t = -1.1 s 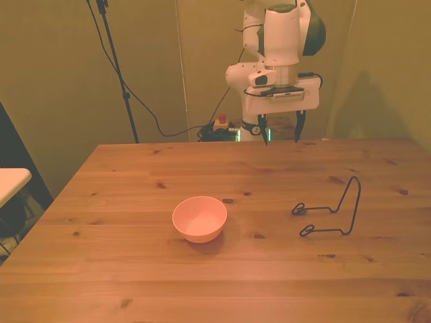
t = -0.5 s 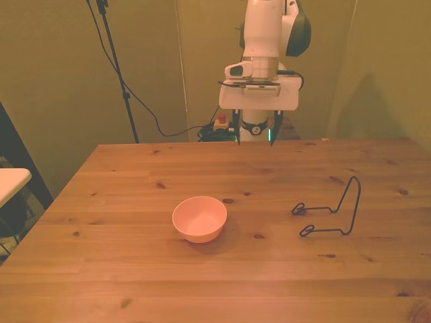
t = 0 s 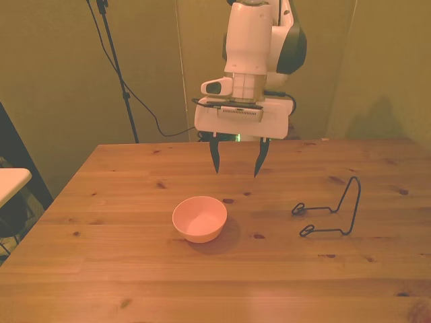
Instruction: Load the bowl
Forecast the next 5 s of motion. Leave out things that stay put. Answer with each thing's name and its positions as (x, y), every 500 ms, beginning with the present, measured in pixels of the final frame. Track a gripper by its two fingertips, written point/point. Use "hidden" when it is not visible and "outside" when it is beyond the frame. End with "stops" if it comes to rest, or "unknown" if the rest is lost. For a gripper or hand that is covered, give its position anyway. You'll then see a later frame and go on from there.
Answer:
pink plastic bowl: (200, 219) (200, 219) (200, 219) (200, 219) (200, 219) (222, 204) (249, 185) (275, 166) (314, 169) (331, 184) (334, 194)
gripper: (219, 168)/(253, 172) (216, 203)/(249, 210) (208, 215)/(241, 224) (213, 219)/(236, 225) (219, 221)/(230, 224) (223, 218)/(224, 219) (266, 172)/(266, 172) (297, 151)/(297, 151) (333, 147)/(333, 147) (344, 162)/(344, 162) (343, 173)/(343, 173)

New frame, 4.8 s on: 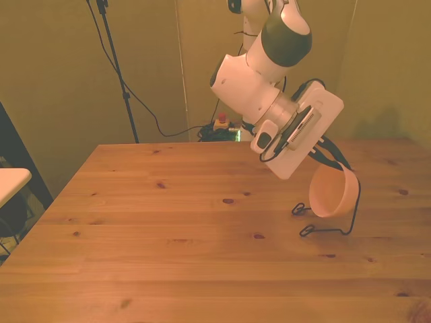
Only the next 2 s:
pink plastic bowl: (334, 190) (333, 199) (332, 203) stops
gripper: (344, 169)/(344, 169) (343, 178)/(343, 178) (342, 182)/(342, 182) (341, 183)/(345, 177) (318, 166)/(334, 146)

